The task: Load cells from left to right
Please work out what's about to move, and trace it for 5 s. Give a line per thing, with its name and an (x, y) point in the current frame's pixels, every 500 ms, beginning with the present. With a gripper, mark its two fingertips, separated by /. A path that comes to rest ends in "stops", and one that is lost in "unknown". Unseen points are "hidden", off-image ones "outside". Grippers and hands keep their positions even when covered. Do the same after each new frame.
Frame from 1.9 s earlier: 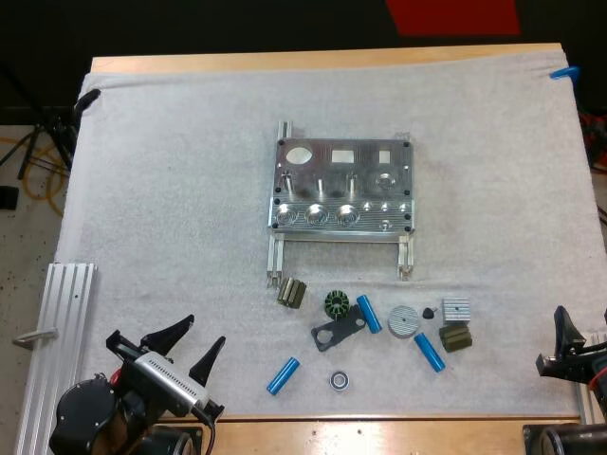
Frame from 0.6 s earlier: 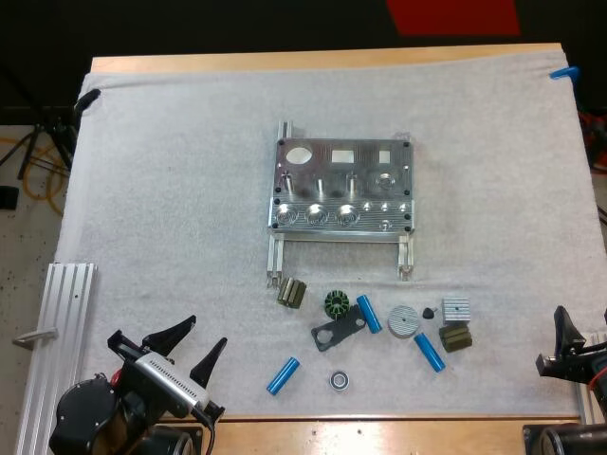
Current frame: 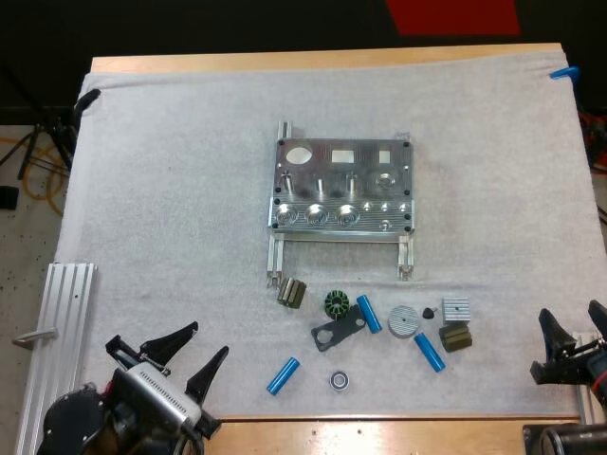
blue cylindrical battery cell: (283, 375) (283, 375) (283, 375) (283, 375) hidden hidden hidden hidden hidden (278, 348) (283, 352)
robot's left gripper: (195, 331)/(225, 353) (228, 353)/(248, 386) (263, 357)/(281, 384) (279, 359)/(300, 380) (281, 362)/(305, 382) (279, 370)/(299, 387) (283, 373)/(297, 384) (281, 381)/(292, 390) (278, 358)/(289, 368) (272, 347)/(282, 358) (276, 349)/(286, 361)
robot's right gripper: (543, 319)/(593, 302) (502, 314)/(540, 283) (467, 319)/(496, 281) (459, 303)/(491, 267) (459, 303)/(491, 267) (459, 303)/(491, 267) (459, 303)/(491, 268) (459, 303)/(491, 268) (454, 304)/(485, 271) (432, 303)/(459, 273) (416, 303)/(440, 274)

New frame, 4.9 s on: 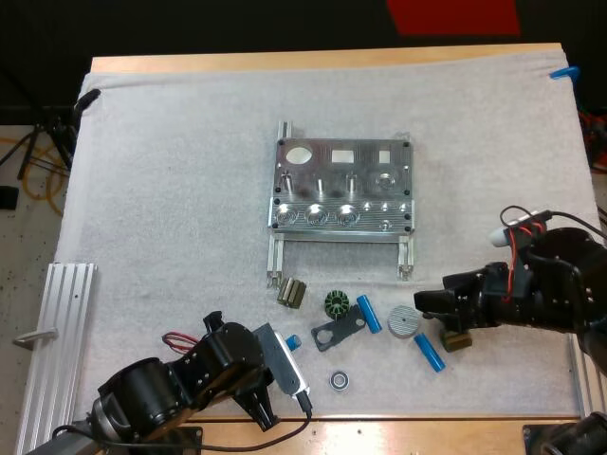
blue cylindrical battery cell: (281, 352) (294, 355) (297, 355) (300, 354) (311, 355) (316, 347) (327, 287) hidden hidden hidden hidden
robot's left gripper: (275, 350)/(284, 362) (289, 352)/(297, 366) (295, 353)/(302, 367) (297, 352)/(304, 366) (313, 354)/(319, 370) (313, 355)/(320, 370) (252, 289)/(283, 325) (185, 271)/(225, 293) (195, 290)/(230, 318) stops
robot's right gripper: (419, 303)/(444, 275) (386, 315)/(406, 285) (342, 343)/(355, 310) (312, 360)/(320, 327) (312, 357)/(315, 339) (315, 355)/(317, 344) (320, 290)/(325, 278) (373, 233)/(381, 221) (366, 200)/(374, 189) (368, 197)/(377, 187) (364, 201)/(372, 191)

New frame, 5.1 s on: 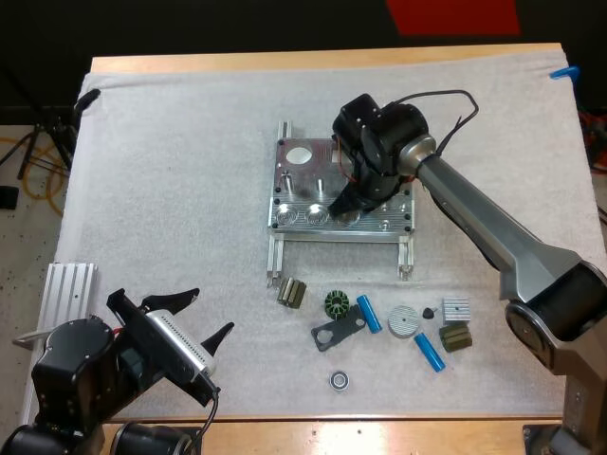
robot's left gripper: (196, 294)/(231, 322) (196, 294)/(231, 322) (196, 294)/(231, 322) (196, 294)/(231, 322) (196, 294)/(231, 322) (196, 294)/(231, 322) (203, 297)/(235, 328) (250, 301)/(274, 337) (313, 274)/(328, 314) (369, 248)/(365, 286) (378, 254)/(372, 283)
robot's right gripper: (364, 201)/(372, 191) (362, 195)/(370, 186) (364, 197)/(372, 187) (364, 197)/(372, 187) (364, 196)/(372, 186) (365, 201)/(387, 172) (357, 182)/(382, 151) (406, 218)/(438, 182) (442, 319)/(478, 285) (467, 352)/(503, 321) (466, 354)/(502, 323)

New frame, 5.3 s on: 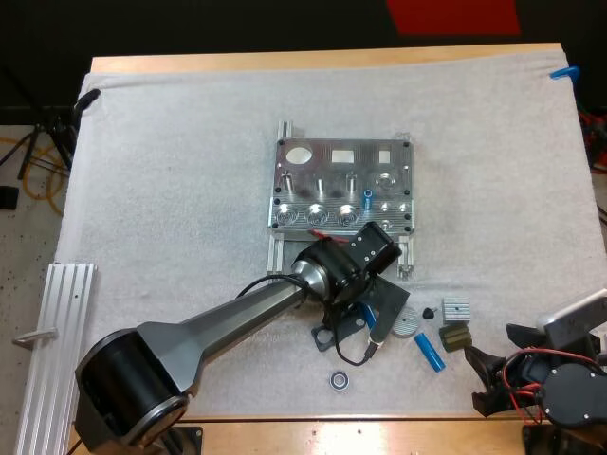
blue cylindrical battery cell: (369, 314) (370, 318) (370, 320) hidden hidden (306, 312) (300, 319) (289, 331) (278, 343) hidden hidden
round silver heat sink: (403, 321) (403, 321) (406, 320) (411, 318) (413, 314) (413, 314) hidden hidden hidden hidden hidden
robot's left gripper: (379, 261)/(370, 289) (380, 275)/(370, 302) (382, 283)/(373, 310) (379, 297)/(374, 310) (374, 293)/(372, 306) (311, 288)/(316, 305) (273, 323)/(278, 340) (259, 330)/(264, 348) (261, 332)/(265, 350) (254, 329)/(258, 348) (161, 322)/(200, 369)
robot's right gripper: (466, 354)/(502, 323) (468, 354)/(505, 323) (469, 352)/(506, 322) (469, 352)/(506, 322) (456, 362)/(491, 331) (418, 359)/(448, 325) (340, 353)/(369, 317) (277, 357)/(296, 322) (274, 350)/(282, 333) (274, 347)/(280, 334) (324, 267)/(334, 257)

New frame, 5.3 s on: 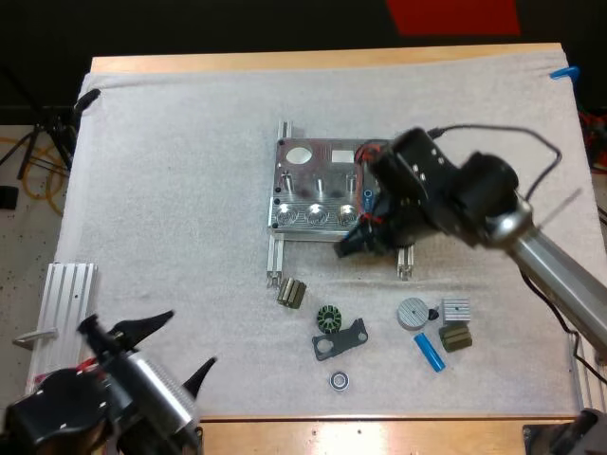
robot's left gripper: (167, 321)/(208, 361) (203, 284)/(247, 316) (201, 268)/(236, 290) (206, 273)/(240, 297) stops
robot's right gripper: (360, 234)/(371, 223) (384, 209)/(394, 199) (391, 205)/(400, 194) (383, 198)/(392, 188) (387, 201)/(396, 191) (385, 202)/(394, 193) (386, 201)/(395, 191) (383, 196)/(392, 187) (385, 196)/(394, 186) (386, 197)/(402, 181) (379, 189)/(404, 163)

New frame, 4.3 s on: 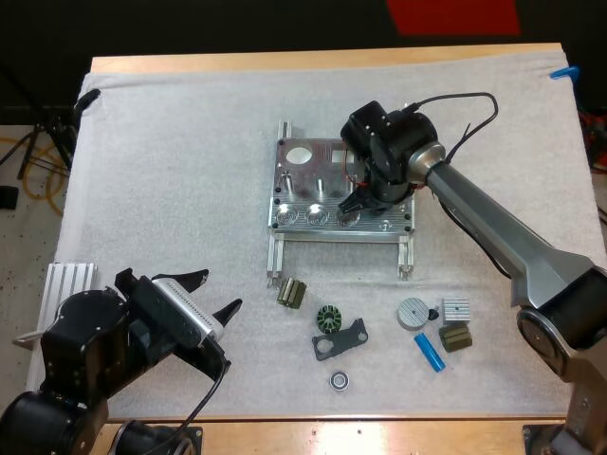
blue cylindrical battery cell: (430, 352) (430, 352) (430, 352) (430, 352) (430, 352) (430, 352) (430, 352) (430, 352) (430, 352) (430, 353) (399, 327)
robot's left gripper: (207, 274)/(240, 298) (207, 274)/(240, 298) (207, 274)/(240, 298) (227, 274)/(256, 305) (250, 237)/(279, 271) (331, 261)/(349, 300) (411, 288)/(411, 329) (444, 338)/(437, 374) (447, 332)/(441, 365) (438, 346)/(436, 360) (404, 307)/(405, 323)
robot's right gripper: (385, 196)/(395, 186) (386, 198)/(410, 172) (374, 186)/(399, 160) (402, 183)/(432, 154) (449, 262)/(488, 232) (494, 334)/(533, 305) (525, 346)/(565, 318) stops

